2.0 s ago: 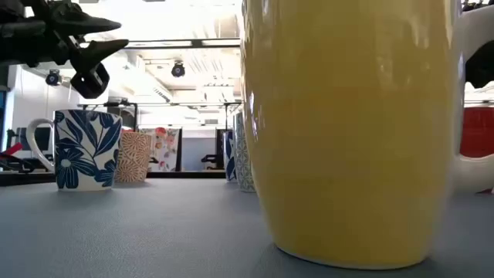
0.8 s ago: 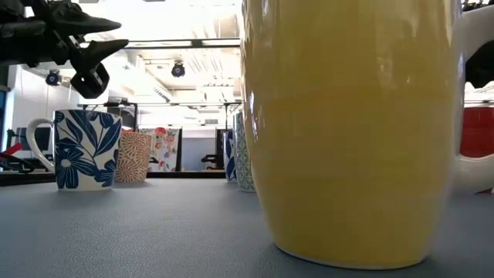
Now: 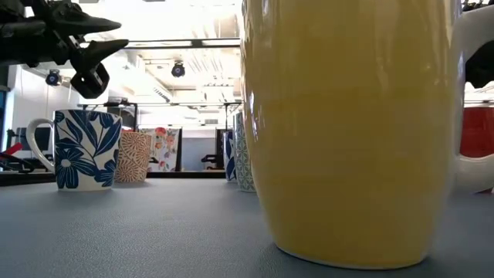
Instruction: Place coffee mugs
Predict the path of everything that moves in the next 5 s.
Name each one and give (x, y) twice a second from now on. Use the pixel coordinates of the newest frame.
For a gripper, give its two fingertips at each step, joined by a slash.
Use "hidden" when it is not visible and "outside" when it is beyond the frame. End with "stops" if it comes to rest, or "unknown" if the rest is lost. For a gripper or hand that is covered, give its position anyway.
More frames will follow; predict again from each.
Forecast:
robot's left gripper: (127, 41)/(121, 29) (127, 41)/(121, 29) (127, 42)/(121, 29) (137, 59)/(135, 49) (136, 54)/(136, 44) (152, 54)/(153, 45) (159, 89)/(164, 85) (148, 114)/(155, 114) (143, 126)/(156, 127) (132, 140)/(143, 144) (143, 148)/(144, 149)

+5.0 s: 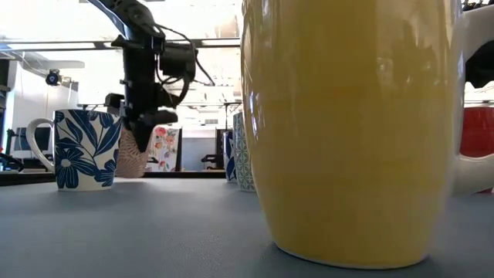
orange patterned mug: (129, 152) (152, 117) (201, 78) (231, 70) (261, 62) hidden hidden hidden hidden hidden hidden
robot's left gripper: (143, 148)/(144, 149) (166, 105)/(166, 105) (210, 69)/(210, 68) (235, 43)/(236, 43) (265, 42)/(265, 41) (291, 63)/(291, 63) (296, 90)/(297, 90) (297, 117)/(297, 117) (286, 122)/(287, 122) (285, 127)/(286, 127) (283, 127)/(284, 127)

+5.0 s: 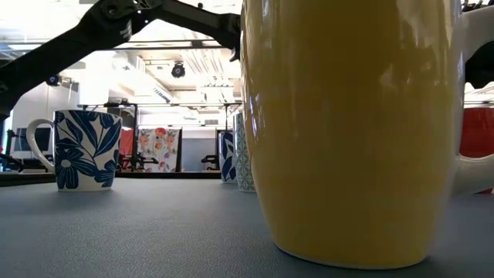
robot's left gripper: (283, 127)/(284, 127) (285, 124)/(287, 124) (300, 107)/(301, 106) (301, 118)/(303, 118) (296, 120)/(298, 120) (299, 112)/(301, 111) (287, 90)/(288, 88) (255, 83)/(256, 80) (239, 89)/(241, 86) (237, 114)/(242, 110) (239, 117)/(245, 114)

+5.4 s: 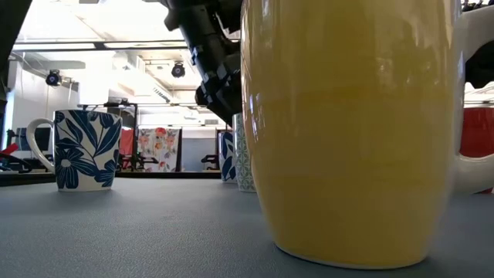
robot's left gripper: (243, 132)/(250, 129) (266, 106)/(266, 106) (261, 102)/(262, 102) (254, 137)/(265, 134) (285, 127)/(286, 126) (291, 112)/(291, 112) (288, 113)/(288, 112) (275, 117)/(276, 117) (267, 121)/(268, 121) stops

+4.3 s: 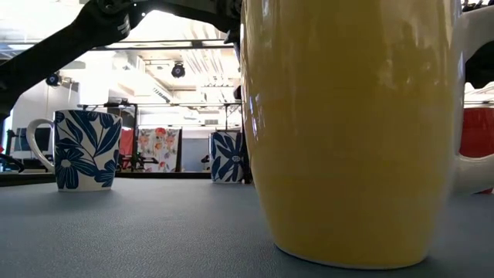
robot's left gripper: (266, 122)/(269, 121) (264, 121)/(267, 122) (261, 121)/(265, 121) (264, 111)/(267, 111) (273, 71)/(275, 67) (245, 51)/(247, 46) (242, 36)/(245, 29) outside outside outside outside
robot's right gripper: (414, 85)/(404, 96) (414, 85)/(404, 96) (414, 85)/(404, 96) (414, 85)/(404, 96) (414, 85)/(404, 96) (414, 85)/(404, 96) (407, 80)/(400, 94) (398, 86)/(394, 99) (394, 84)/(391, 98) (409, 80)/(412, 90) (440, 101)/(447, 108)

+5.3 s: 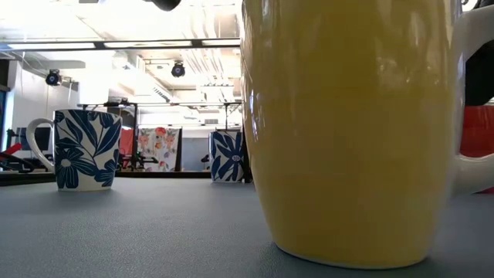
red mug: (488, 150) (488, 150) (448, 124) hidden hidden hidden hidden hidden hidden hidden hidden
robot's left gripper: outside outside outside outside outside outside outside (154, 1)/outside (153, 1)/outside (153, 1)/outside (155, 7)/(154, 1)
robot's right gripper: (453, 124)/(461, 128) (446, 137)/(452, 138) (433, 131)/(434, 131) (378, 91)/(378, 91) (352, 113)/(352, 113) (326, 134)/(326, 134) (310, 135)/(310, 135) (305, 136)/(305, 136) (307, 136)/(308, 136) (307, 135)/(311, 135) (306, 120)/(310, 121)

